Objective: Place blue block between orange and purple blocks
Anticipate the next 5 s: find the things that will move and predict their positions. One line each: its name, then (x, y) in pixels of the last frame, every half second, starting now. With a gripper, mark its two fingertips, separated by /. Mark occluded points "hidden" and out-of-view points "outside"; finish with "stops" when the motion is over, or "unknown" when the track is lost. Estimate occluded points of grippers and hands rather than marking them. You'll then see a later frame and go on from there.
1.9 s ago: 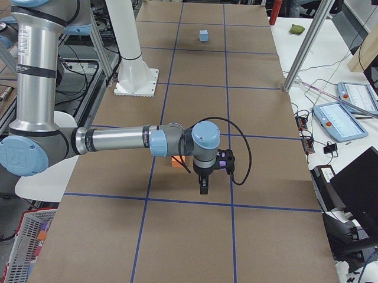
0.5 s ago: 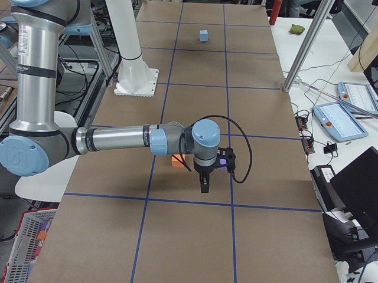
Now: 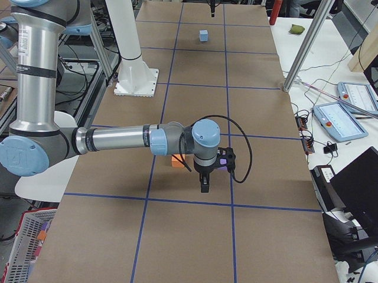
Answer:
light blue block: (203, 36) (203, 36) (203, 36) (205, 37) (208, 38) (211, 39) hidden hidden (212, 80) stops
robot's left gripper: (213, 14)/(213, 20) (207, 24)/(208, 30) (204, 30)/(205, 36) (202, 34)/(203, 41) (202, 38)/(202, 42) (208, 39)/(208, 43) (215, 43)/(216, 47) (213, 60)/(213, 65) (212, 77)/(212, 82) (211, 79)/(211, 84) (215, 72)/(215, 79)
robot's right gripper: (203, 169)/(204, 189) (203, 169)/(204, 189) (203, 168)/(204, 188) (203, 168)/(205, 188) (211, 156)/(214, 176) (216, 149)/(219, 169) (224, 134)/(226, 153) (233, 97)/(231, 113) (232, 73)/(230, 87) (227, 56)/(225, 70) (219, 47)/(217, 60)

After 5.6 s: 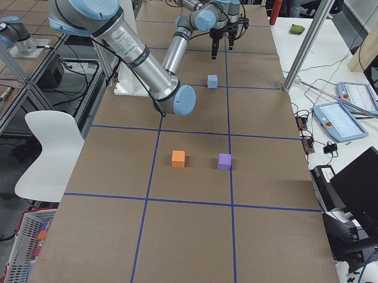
light blue block: (212, 81) (212, 81) (212, 81) (212, 79) (213, 75) (214, 71) (212, 82) (210, 106) (207, 130) (206, 149) (204, 157)
robot's left gripper: (230, 44)/(230, 51) (230, 24)/(229, 31) (229, 20)/(227, 27) (229, 20)/(227, 27) (229, 20)/(227, 27) (230, 19)/(228, 25) (229, 13)/(227, 19) (226, 0)/(224, 7) outside/(221, 3) stops
robot's right gripper: (215, 49)/(213, 60) (214, 59)/(214, 68) (213, 70)/(215, 78) (213, 77)/(215, 85) (213, 79)/(214, 86) (213, 74)/(215, 80) (213, 69)/(214, 75) (212, 92)/(214, 100) (209, 125)/(210, 135) (208, 146)/(208, 157) (206, 152)/(207, 162)

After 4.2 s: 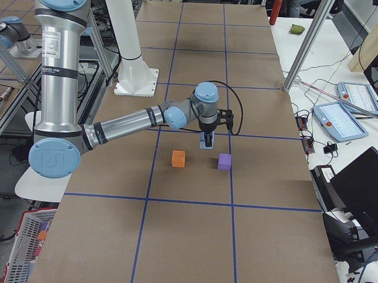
light blue block: (206, 141) (205, 155) (203, 157) (201, 158) stops
robot's right gripper: (208, 137)/(209, 147) (208, 150)/(208, 161) (205, 152)/(206, 162) (203, 153)/(203, 163) (202, 155)/(203, 164) (204, 155)/(204, 164) (204, 155)/(205, 166) (205, 150)/(206, 165) (213, 141)/(215, 158) (218, 153)/(223, 171) (203, 168)/(208, 189)

